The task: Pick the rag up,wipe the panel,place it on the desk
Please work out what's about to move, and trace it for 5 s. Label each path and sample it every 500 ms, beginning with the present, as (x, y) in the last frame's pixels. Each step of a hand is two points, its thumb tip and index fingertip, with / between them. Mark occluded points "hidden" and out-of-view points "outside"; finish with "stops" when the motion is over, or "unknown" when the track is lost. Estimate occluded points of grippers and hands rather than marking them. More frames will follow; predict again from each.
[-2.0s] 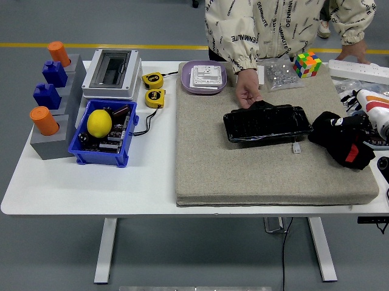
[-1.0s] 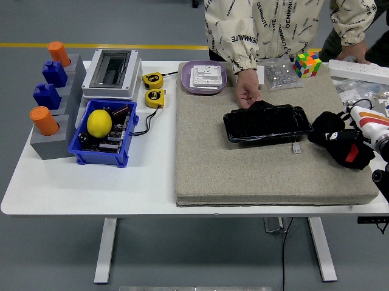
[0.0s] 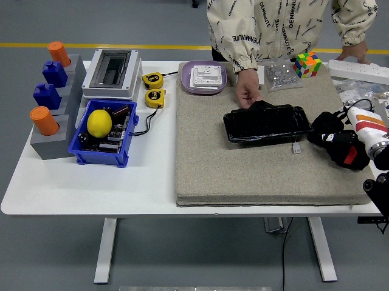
black rag with red tag: (339, 141) (340, 141) (340, 141) (340, 141) (343, 137) (343, 127) (333, 119) (319, 116) (297, 118) (265, 120) (233, 122)
robot hand: (322, 138)/(333, 116) (325, 143)/(340, 123) (328, 141)/(341, 124) (329, 143)/(342, 126) (332, 140)/(344, 123) (332, 131)/(342, 113) (323, 123)/(331, 104) (310, 122)/(316, 103) (289, 125)/(293, 105) (259, 127)/(260, 107) (226, 131)/(224, 109)

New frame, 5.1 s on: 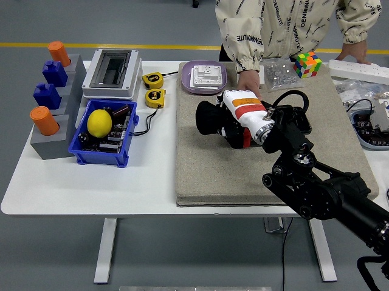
black rag with red tag: (226, 122) (247, 123) (289, 116) (339, 113) (338, 119) (315, 116) (287, 116) (251, 121) (226, 126) (252, 125) (302, 121)
robot hand: (219, 132)/(216, 110) (240, 130)/(239, 110) (282, 123)/(284, 102) (331, 120)/(334, 99) (330, 126)/(334, 105) (306, 123)/(308, 102) (279, 122)/(280, 102) (244, 129)/(242, 107) (219, 135)/(216, 112) (245, 133)/(245, 112) (294, 129)/(297, 108)

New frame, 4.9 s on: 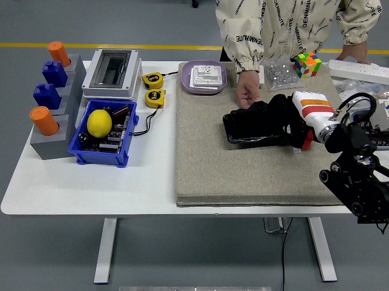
black rag with red tag: (292, 121) (342, 122) (350, 120) (325, 120) (301, 119) (272, 123) (238, 124) (222, 135) (256, 128) (302, 121) (343, 121)
robot hand: (284, 129)/(287, 108) (333, 130)/(337, 109) (342, 128)/(347, 107) (316, 128)/(320, 107) (293, 126)/(296, 105) (264, 132)/(263, 110) (230, 133)/(227, 112) (217, 145)/(211, 122) (251, 137)/(249, 115) (295, 130)/(296, 109) (336, 129)/(340, 108)

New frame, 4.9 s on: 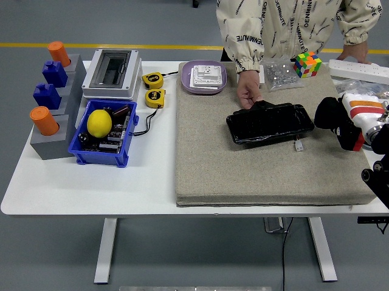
black rag with red tag: (340, 122) (355, 118) (353, 122) (347, 134) (346, 138) stops
robot hand: (333, 130)/(337, 109) (348, 126)/(354, 104) (345, 128)/(352, 107) (335, 133)/(344, 112) (330, 124)/(343, 108) (339, 111)/(356, 90) (342, 92)/(368, 65) (345, 87)/(369, 57) (350, 97)/(370, 69) (353, 104)/(372, 76) (354, 104)/(374, 76)
human hand on the right: (336, 61)/(363, 65) (336, 61)/(363, 65) (336, 61)/(363, 65) (336, 61)/(363, 65) (336, 61)/(363, 65) (343, 58)/(366, 61) (363, 59)/(371, 62) (332, 111)/(345, 119) (329, 121)/(350, 135) (328, 122)/(354, 138) (329, 114)/(356, 130)

